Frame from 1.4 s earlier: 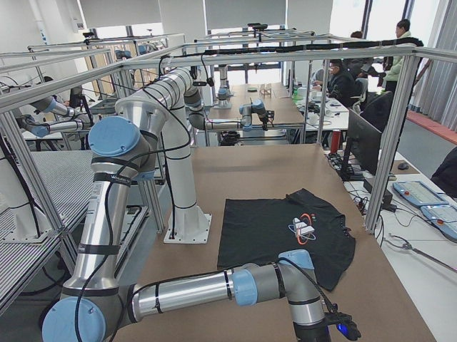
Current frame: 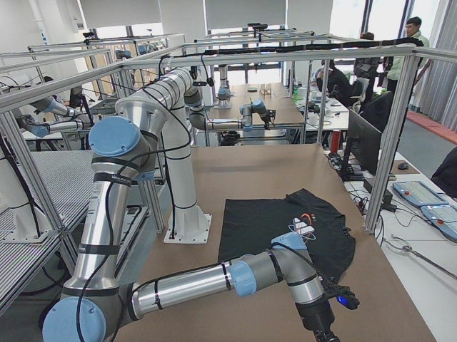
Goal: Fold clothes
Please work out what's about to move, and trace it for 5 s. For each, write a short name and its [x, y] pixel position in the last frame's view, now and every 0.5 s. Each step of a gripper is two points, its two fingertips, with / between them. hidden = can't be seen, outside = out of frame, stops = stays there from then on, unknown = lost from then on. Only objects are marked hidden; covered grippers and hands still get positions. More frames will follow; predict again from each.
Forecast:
left gripper: [266, 130]/[269, 130] [271, 130]/[274, 130] [276, 130]/[279, 130] [282, 135]/[286, 135] [292, 149]/[295, 149] [299, 165]/[301, 165] [304, 183]/[306, 181] [305, 190]/[308, 188] stops
right gripper: outside outside outside outside [348, 305]/[353, 303] [344, 300]/[350, 298] [338, 293]/[344, 292] [335, 291]/[341, 289] stops

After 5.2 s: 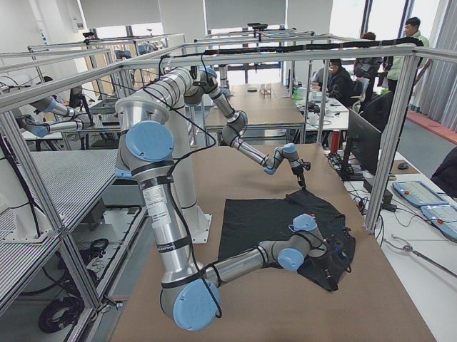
left gripper: [303, 190]/[306, 190] [303, 190]/[305, 190] [303, 190]/[305, 190] [303, 190]/[305, 190] [302, 191]/[304, 190] [302, 190]/[304, 189] [302, 189]/[304, 188] [303, 194]/[305, 193] [304, 200]/[306, 200] [303, 209]/[305, 208] [302, 213]/[304, 212]

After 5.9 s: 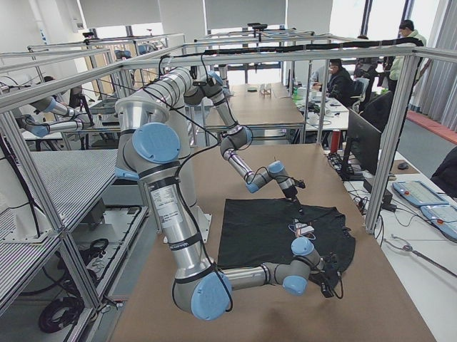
left gripper: [301, 213]/[303, 212] [301, 213]/[304, 212] [302, 213]/[305, 211] [302, 211]/[306, 209] [305, 201]/[309, 200] [306, 199]/[310, 198] [306, 199]/[309, 198] [305, 198]/[309, 197] [277, 193]/[281, 192] [250, 190]/[256, 189] [241, 193]/[247, 193]
right gripper: [327, 297]/[332, 296] [329, 291]/[334, 290] [332, 286]/[335, 284] [332, 276]/[335, 275] [325, 247]/[328, 245] [310, 231]/[312, 230] [300, 226]/[304, 225] [299, 226]/[304, 225] [268, 233]/[274, 231] [240, 240]/[246, 238] [230, 246]/[236, 244]

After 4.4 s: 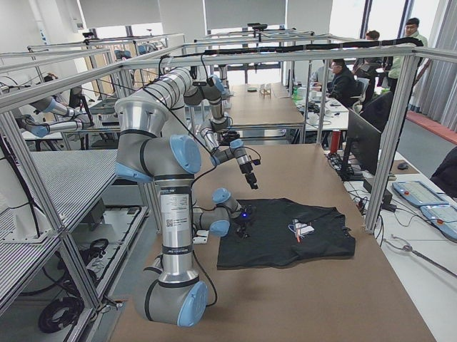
left gripper: [252, 189]/[258, 188] [243, 193]/[249, 192] [235, 196]/[240, 196] [227, 200]/[232, 199] [224, 200]/[229, 200] [223, 201]/[226, 200] [225, 200]/[227, 200] [226, 200]/[228, 199] stops
right gripper: [242, 239]/[248, 237] [232, 244]/[238, 242] [222, 250]/[229, 248] [214, 255]/[221, 253] [214, 255]/[221, 253] [214, 255]/[221, 253] [215, 257]/[221, 254] [214, 263]/[221, 260] [214, 270]/[221, 267] stops

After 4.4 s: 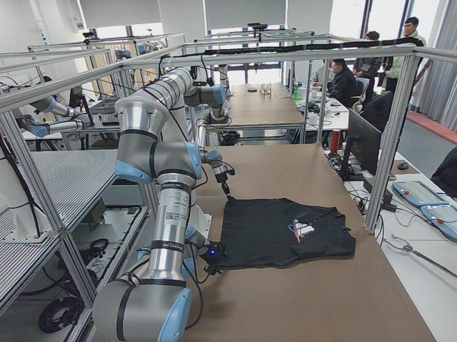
black printed T-shirt: [282, 232] [282, 232] [282, 232] [282, 232] [284, 229] [291, 229] [284, 223] [274, 220] [261, 223] [257, 224] [265, 224]
left gripper: [228, 199]/[231, 198] [228, 199]/[231, 198] [228, 199]/[231, 198] [229, 198]/[231, 197] [232, 190]/[234, 189] [249, 179]/[251, 178] [236, 172]/[239, 172] [227, 167]/[230, 167] [224, 165]/[227, 165] [232, 165]/[234, 165] [253, 167]/[255, 167]
right gripper: [214, 275]/[221, 272] [215, 272]/[220, 270] [216, 269]/[220, 267] [218, 264]/[220, 262] [221, 245]/[223, 243] [247, 227]/[250, 225] [240, 229]/[243, 228] [234, 230]/[237, 229] [227, 229]/[229, 228] [233, 229]/[236, 228] [254, 230]/[257, 229]

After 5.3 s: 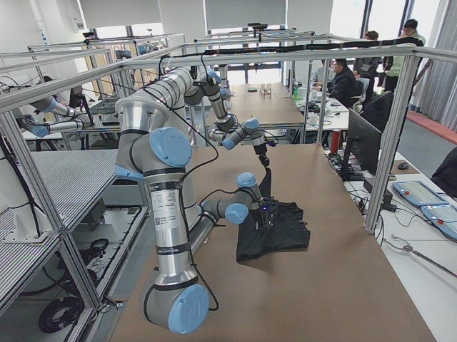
black printed T-shirt: [271, 224] [272, 224] [273, 224] [275, 225] [275, 225] [275, 226] [276, 227] [276, 227] [276, 227] [276, 227] [281, 225]
left gripper: [266, 169]/[268, 168] [276, 175]/[278, 174] [286, 181]/[288, 180] [289, 186]/[292, 186] [282, 185]/[285, 184] [275, 184]/[278, 183] [264, 186]/[268, 186] [252, 192]/[255, 192] [251, 193]/[254, 193] [250, 194]/[252, 194] [264, 192]/[267, 192]
right gripper: [268, 231]/[271, 229] [278, 236]/[281, 235] [288, 242]/[291, 240] [292, 249]/[295, 248] [292, 250]/[296, 248] stops

